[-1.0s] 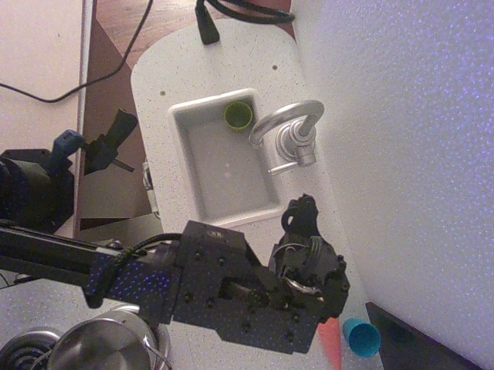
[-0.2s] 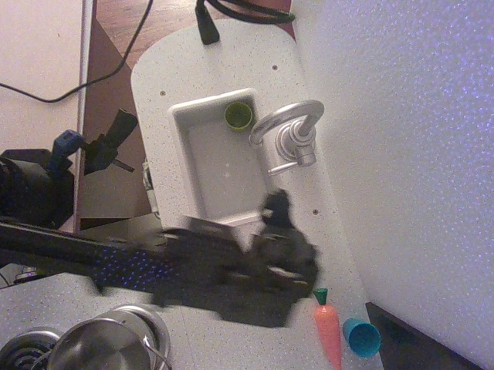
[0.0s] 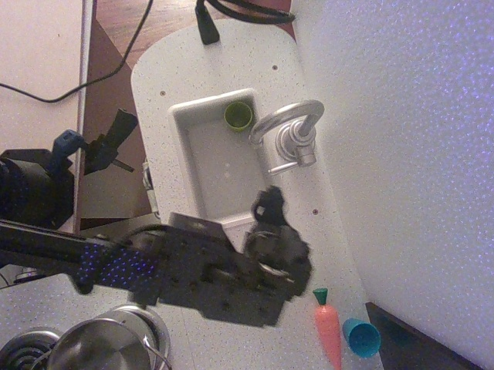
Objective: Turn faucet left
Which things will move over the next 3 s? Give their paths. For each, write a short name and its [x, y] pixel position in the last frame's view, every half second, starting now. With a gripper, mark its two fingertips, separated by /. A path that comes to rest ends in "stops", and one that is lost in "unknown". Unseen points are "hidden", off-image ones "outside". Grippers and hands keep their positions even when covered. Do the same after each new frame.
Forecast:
silver curved faucet: [290, 123] [290, 123] [291, 121] [291, 110] [293, 102] stops
black robot gripper: [262, 207]/[259, 261] [252, 196]/[248, 249] [243, 145]/[244, 197] [243, 115]/[246, 166] [245, 87]/[250, 139] [240, 69]/[246, 121] [242, 70]/[248, 123]

